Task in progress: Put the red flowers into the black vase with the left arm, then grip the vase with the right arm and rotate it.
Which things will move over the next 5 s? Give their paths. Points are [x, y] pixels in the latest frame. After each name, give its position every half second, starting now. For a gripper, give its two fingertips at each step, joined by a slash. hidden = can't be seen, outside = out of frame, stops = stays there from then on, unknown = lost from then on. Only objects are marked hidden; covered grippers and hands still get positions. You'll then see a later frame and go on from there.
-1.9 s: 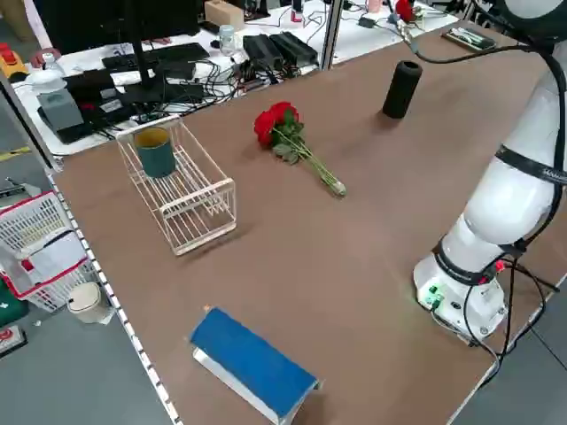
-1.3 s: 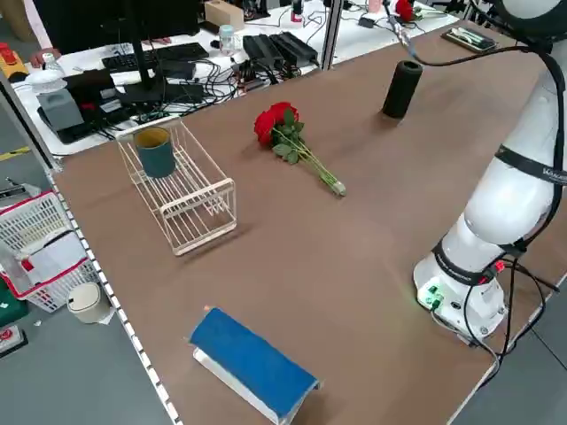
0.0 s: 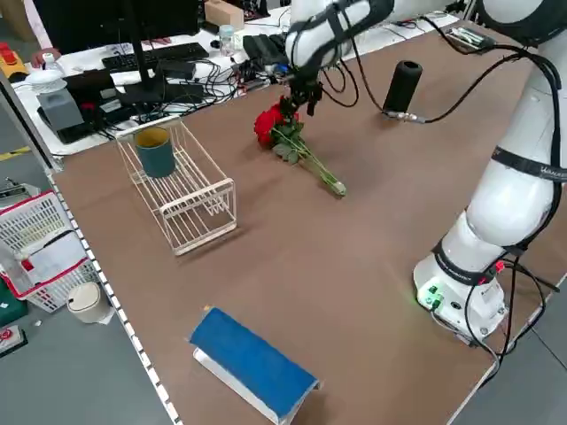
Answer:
red rose bouquet: [292, 142] [292, 142] [292, 142] [290, 143] [287, 128] [294, 103] [314, 65] [335, 26] [358, 9] [382, 7] [403, 7]
robot gripper: [287, 120]/[311, 115] [289, 147]/[310, 138] [292, 164]/[309, 154] [297, 166]/[305, 160] [296, 148]/[303, 142] [302, 119]/[309, 114] [318, 76]/[325, 71] [334, 32]/[341, 28] outside outside outside

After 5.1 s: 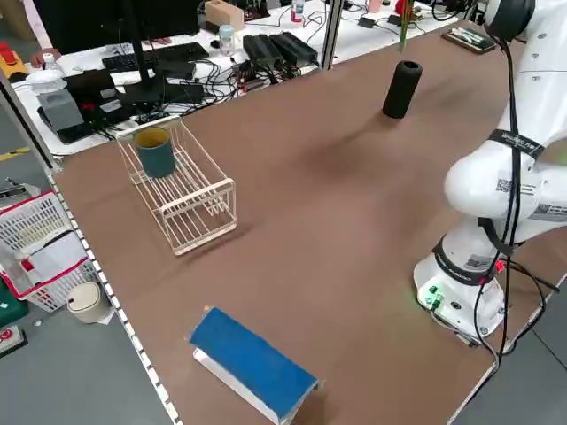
red rose bouquet: [407, 7] [413, 7] [420, 7] [424, 8] [422, 10] [421, 12] [420, 17] [419, 23] [418, 29] [419, 32] [419, 35]
robot gripper: outside outside outside outside outside [419, 20]/[423, 13] [417, 29]/[420, 22] [414, 39]/[417, 32] [412, 49]/[415, 42] [412, 53]/[414, 46] [411, 57]/[414, 50]

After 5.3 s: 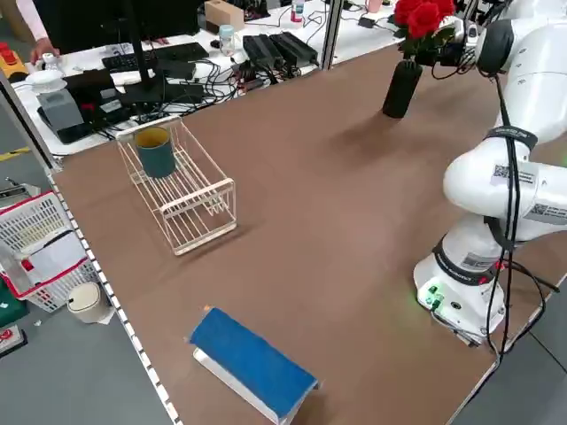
robot gripper: [411, 59]/[414, 52] [412, 61]/[415, 54] [413, 63]/[416, 56] [414, 65]/[416, 58] [412, 66]/[415, 59] [411, 67]/[414, 60] [411, 68]/[414, 60] [411, 68]/[414, 59] [414, 71]/[415, 57] stops

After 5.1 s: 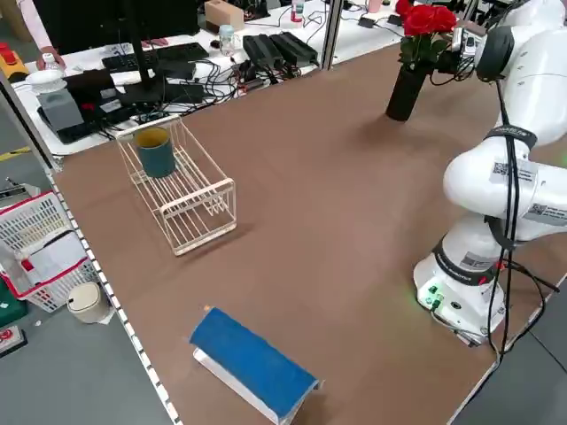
robot gripper: [418, 71]/[418, 51] [424, 67]/[423, 49] [430, 66]/[428, 47] [434, 67]/[432, 48] [439, 68]/[435, 50] [444, 69]/[439, 51] [448, 70]/[442, 52] outside outside outside outside

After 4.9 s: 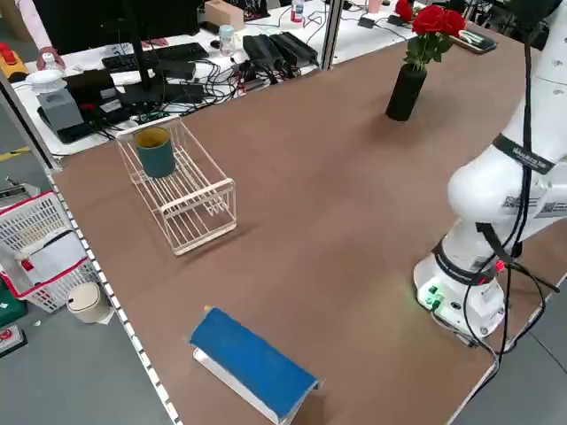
robot gripper: outside outside outside outside [429, 32]/[445, 35] [428, 35]/[445, 38] [427, 38]/[444, 42] [426, 40]/[443, 44] [425, 42]/[443, 45] stops

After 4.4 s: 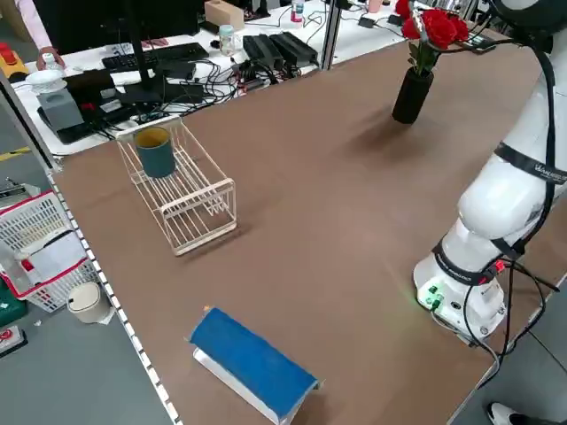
red rose bouquet: [430, 49] [430, 49] [430, 49] [430, 48] [430, 48] [432, 46] [437, 42] [444, 41] [448, 43] [450, 47] [449, 49]
black vase: [413, 96] [413, 96] [413, 95] [414, 95] [414, 95] [414, 93] [415, 90] [420, 83] [420, 80] [416, 80] [414, 81]
robot gripper: [424, 43]/[442, 47] [423, 45]/[441, 49] [422, 46]/[440, 50] [422, 47]/[439, 51] [421, 47]/[438, 52] [422, 48]/[438, 53] [423, 48]/[438, 53] [425, 46]/[440, 52] [424, 48]/[440, 54] [421, 50]/[438, 57] [420, 51]/[437, 58]

